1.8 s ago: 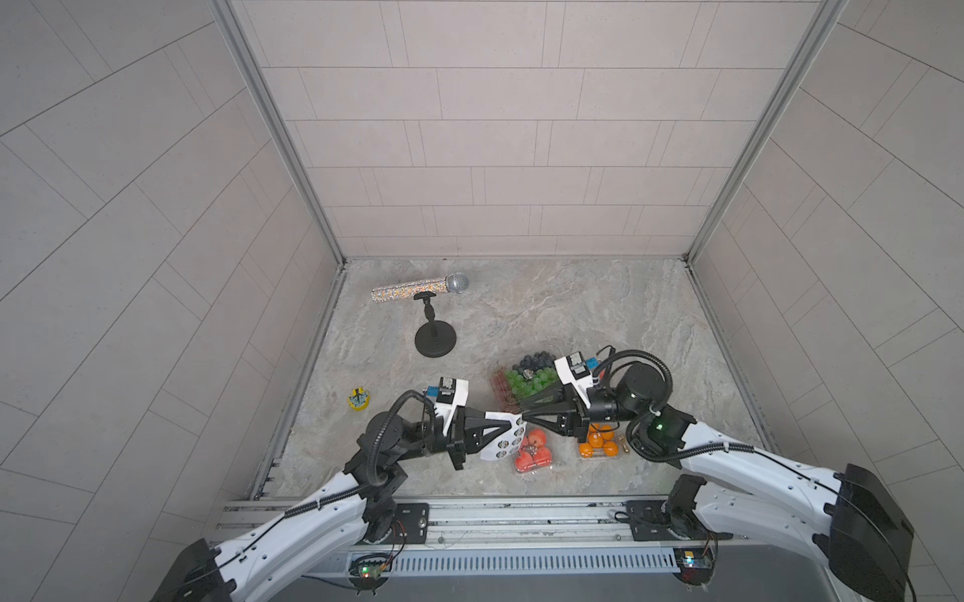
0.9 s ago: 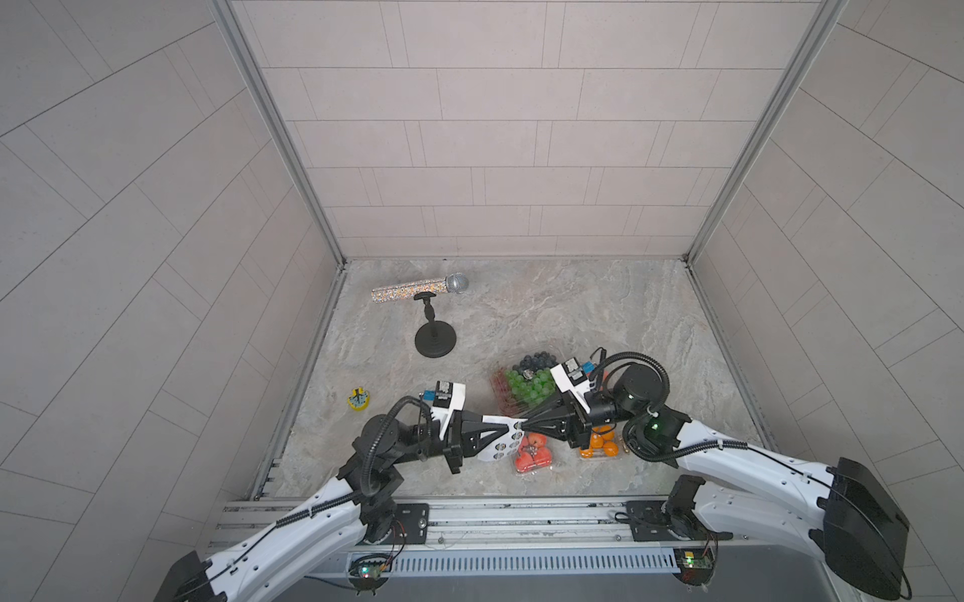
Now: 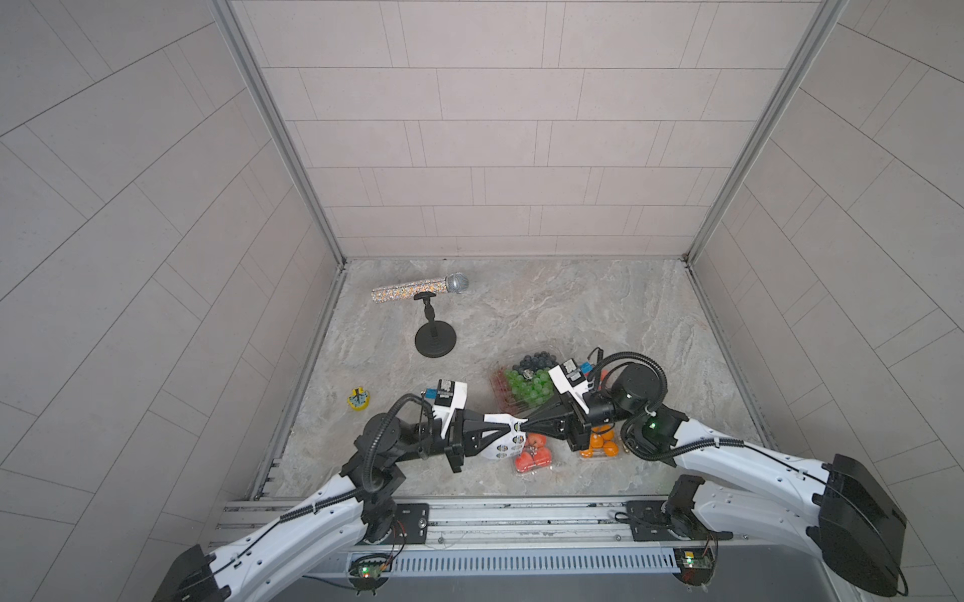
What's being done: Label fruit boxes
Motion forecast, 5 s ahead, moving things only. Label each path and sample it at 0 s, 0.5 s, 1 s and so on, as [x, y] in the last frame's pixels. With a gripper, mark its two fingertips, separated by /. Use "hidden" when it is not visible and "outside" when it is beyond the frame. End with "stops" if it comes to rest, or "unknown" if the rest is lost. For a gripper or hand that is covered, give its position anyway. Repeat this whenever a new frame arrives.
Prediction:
white sticker sheet: [505, 436] [503, 445] [504, 433] [503, 434] [503, 438] [505, 437] [505, 436] [505, 434] [505, 432] [485, 406] [482, 402]
round fruit sticker: [517, 427] [517, 429] [516, 429] [515, 427] [517, 427] [518, 427] hidden [520, 429] [521, 430] [532, 397] [499, 393]
left gripper: [511, 426]/[511, 430] [512, 430]/[512, 433] [512, 427]/[512, 431] [512, 427]/[512, 432] [513, 426]/[513, 432] [516, 425]/[516, 430] [511, 417]/[514, 432] [506, 413]/[510, 431] [512, 421]/[512, 426] [494, 390]/[496, 393] [490, 384]/[491, 387]
right gripper: [518, 424]/[518, 429] [517, 426]/[518, 429] [516, 426]/[518, 430] [515, 426]/[515, 430] [517, 426]/[517, 430] [518, 426]/[518, 430] [518, 426]/[519, 430] [521, 422]/[520, 431] [523, 414]/[521, 432] [542, 375]/[530, 397] [503, 379]/[497, 393]

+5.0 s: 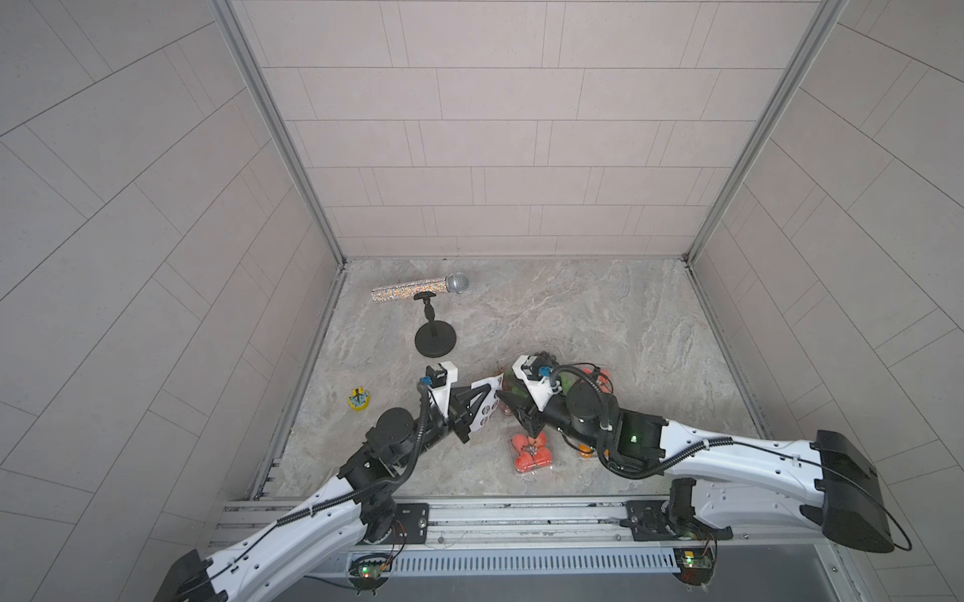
white sticker sheet: [482, 402] [482, 403] [482, 405] [482, 405] [482, 405] [481, 406] [480, 406] [479, 407] [473, 418] [465, 430] [467, 433]
round fruit sticker: [499, 393] [496, 384] [503, 379] [496, 389] [495, 390] [498, 384] [504, 378] [511, 375] hidden hidden hidden
left gripper: [490, 384]/[491, 387] [490, 385]/[491, 388] [490, 387]/[491, 390] [490, 387]/[491, 390] [490, 387]/[491, 390] [490, 387]/[491, 390] [490, 387]/[491, 390] [487, 388]/[489, 391] [477, 396]/[480, 399] [467, 408]/[470, 411] [464, 411]/[467, 414]
right gripper: [503, 379]/[497, 393] [497, 381]/[494, 385] [503, 376]/[502, 381] [504, 377]/[494, 389] [504, 378]/[493, 390] [502, 378]/[497, 385] [506, 375]/[503, 380] [524, 380]/[520, 385] [543, 407]/[539, 413] [537, 433]/[534, 439] [524, 440]/[521, 446]

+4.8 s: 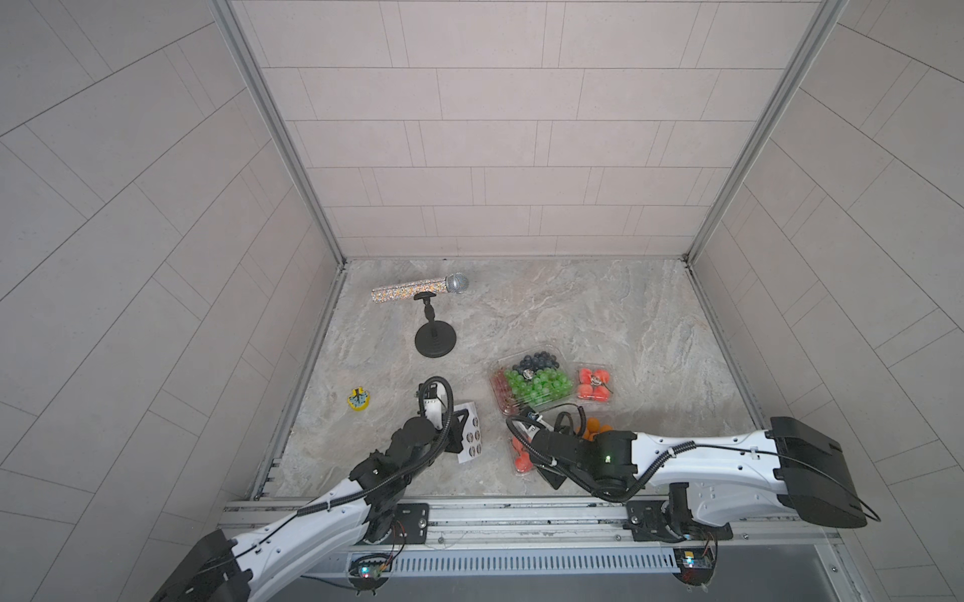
left gripper: [465, 409]/[468, 412] [462, 412]/[465, 415] [457, 409]/[464, 414] [456, 407]/[465, 414] [456, 406]/[470, 413] [455, 408]/[475, 412] [464, 412]/[486, 415] [473, 417]/[492, 421] stops
right gripper: [526, 438]/[523, 444] [521, 442]/[518, 448] [529, 440]/[524, 447] [528, 439]/[523, 447] [526, 439]/[522, 446] [537, 419]/[524, 427] [559, 394]/[533, 402] [567, 398]/[539, 405] stops

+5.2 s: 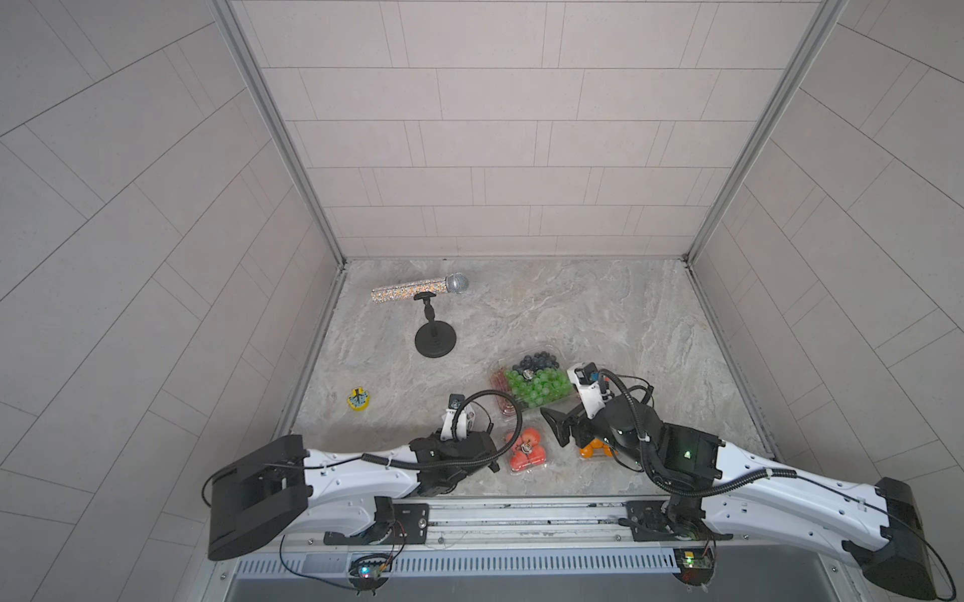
white sticker sheet: [471, 430] [476, 416] [480, 401] [484, 387] [508, 393] [522, 412] [520, 426] [518, 435] stops
left gripper: [474, 417]/[493, 423] [479, 409]/[492, 414] [483, 402]/[491, 406] [487, 394]/[490, 397] [480, 392]/[497, 413] [493, 399]/[515, 435] [510, 414]/[520, 435] [519, 424]/[521, 431] [517, 428]/[519, 435] [517, 411]/[527, 449] [519, 432]/[519, 435]
right gripper: [569, 400]/[539, 408] [542, 395]/[521, 401] [514, 389]/[503, 395] [487, 384]/[485, 388] [514, 399]/[513, 404] [531, 423]/[529, 427] [531, 435]/[530, 438] [529, 438]/[529, 442] stops

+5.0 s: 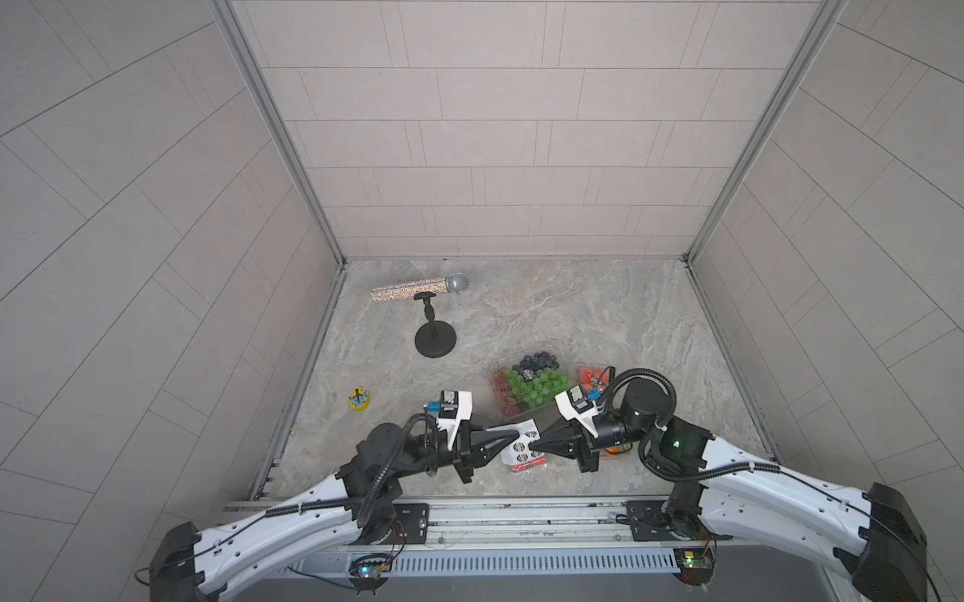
right gripper: [529, 442]/[529, 448] [531, 423]/[529, 440] [528, 420]/[526, 434] [523, 428]/[523, 433] stops

